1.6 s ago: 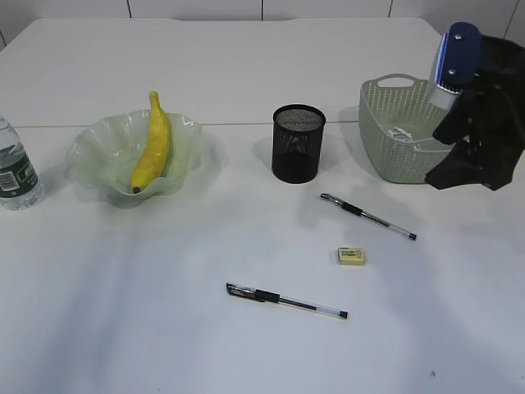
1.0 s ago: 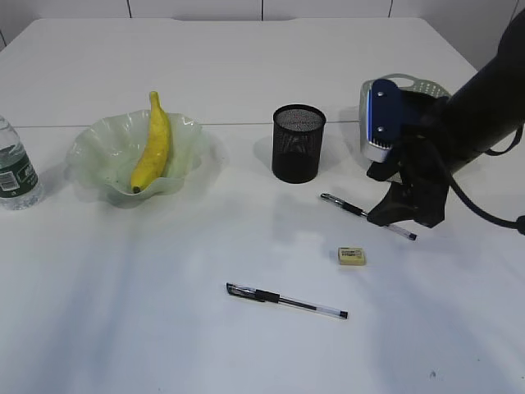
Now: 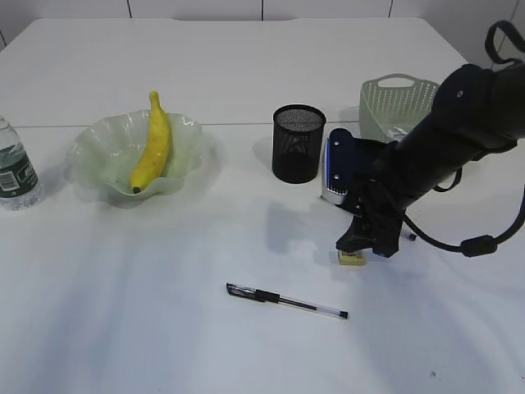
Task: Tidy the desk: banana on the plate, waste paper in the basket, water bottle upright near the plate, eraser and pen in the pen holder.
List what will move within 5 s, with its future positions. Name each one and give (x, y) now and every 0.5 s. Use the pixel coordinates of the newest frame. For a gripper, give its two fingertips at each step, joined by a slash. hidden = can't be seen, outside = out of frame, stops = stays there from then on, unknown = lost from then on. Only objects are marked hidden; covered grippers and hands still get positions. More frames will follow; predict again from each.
yellow eraser: (351, 256) (351, 256) (351, 256) (351, 256) (351, 256) (351, 256) (351, 256) (353, 260) (354, 264) stops
robot's right gripper: (344, 245)/(342, 209) (344, 248)/(342, 213) (344, 256)/(341, 220) (345, 262)/(341, 226) (345, 266)/(341, 231) (344, 269)/(340, 235) (346, 275)/(343, 243) (358, 289)/(352, 257) (360, 294)/(354, 262) (357, 294)/(351, 262) (354, 291)/(350, 262)

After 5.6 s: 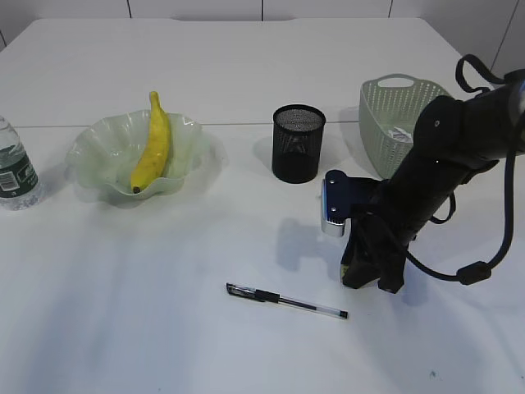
yellow eraser: (353, 273) (345, 273) (340, 271) (338, 269) (337, 268) hidden hidden hidden hidden hidden hidden
robot's right gripper: (353, 285)/(351, 269) (344, 284)/(344, 270) (338, 283)/(338, 269) (337, 282)/(337, 269) (325, 256)/(326, 244) (300, 175)/(305, 164) (293, 120)/(300, 111) (296, 79)/(307, 71) (301, 84)/(312, 76) (298, 90)/(309, 84) (296, 111)/(306, 105)

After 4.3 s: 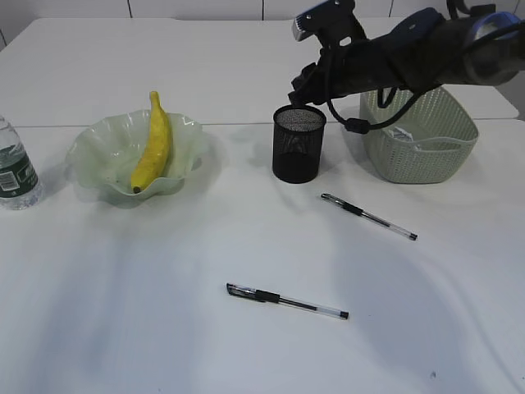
robot's right gripper: (299, 88)/(310, 81) (297, 103)/(307, 97) (296, 110)/(306, 104) (295, 109)/(306, 103) (293, 110)/(304, 104) (293, 110)/(305, 104) (295, 79)/(307, 72) (298, 61)/(310, 53) (326, 40)/(338, 29) (354, 83)/(364, 73) (380, 116)/(392, 108)

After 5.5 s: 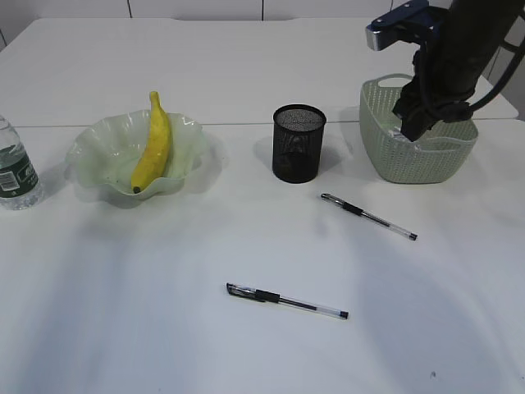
robot's right gripper: (410, 133)/(422, 124) (421, 145)/(433, 135) (408, 164)/(418, 154) (372, 172)/(380, 162) (349, 172)/(355, 162) (348, 175)/(355, 165) (344, 189)/(350, 179) (351, 192)/(357, 181) (351, 207)/(357, 197) (354, 212)/(360, 201) (356, 214)/(362, 204)

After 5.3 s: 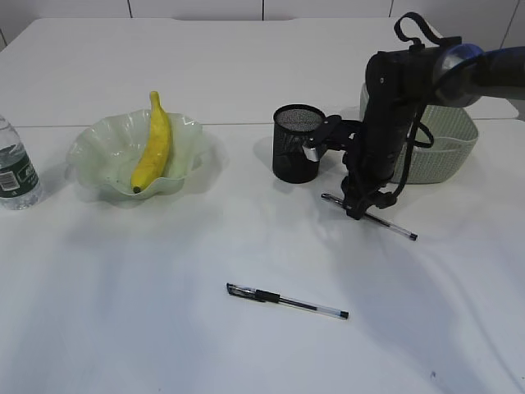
black gel pen: (368, 217) (367, 218) (366, 219) (365, 220) (365, 222) (358, 221) (325, 174) (295, 134) (283, 101) (276, 68) (272, 39)
robot's right gripper: (356, 214)/(361, 204) (357, 216)/(362, 207) (356, 220)/(359, 212) (355, 220)/(357, 214) (355, 220)/(356, 217) (351, 222)/(353, 220) (318, 173)/(320, 171) (287, 130)/(289, 128) (279, 102)/(281, 100) (273, 57)/(276, 55) (267, 29)/(270, 28)

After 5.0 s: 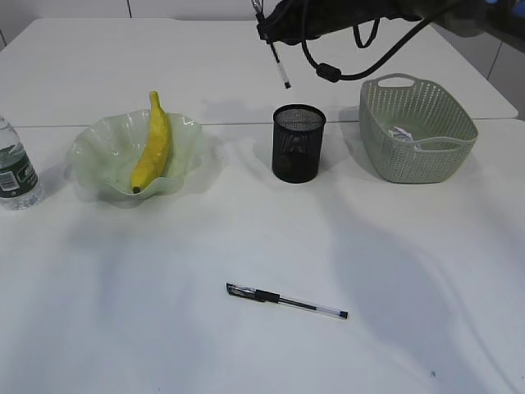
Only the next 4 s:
black gel pen: (272, 39) (275, 32) (275, 41) (278, 55) (282, 68) (282, 78) (278, 84) (283, 87) (285, 89)
robot's right gripper: (267, 31)/(269, 30) (272, 20)/(275, 19) (273, 33)/(276, 32) (276, 44)/(279, 43) (283, 49)/(286, 48) (284, 69)/(286, 68) (276, 79)/(279, 78) (282, 83)/(284, 82) (283, 85)/(285, 84)

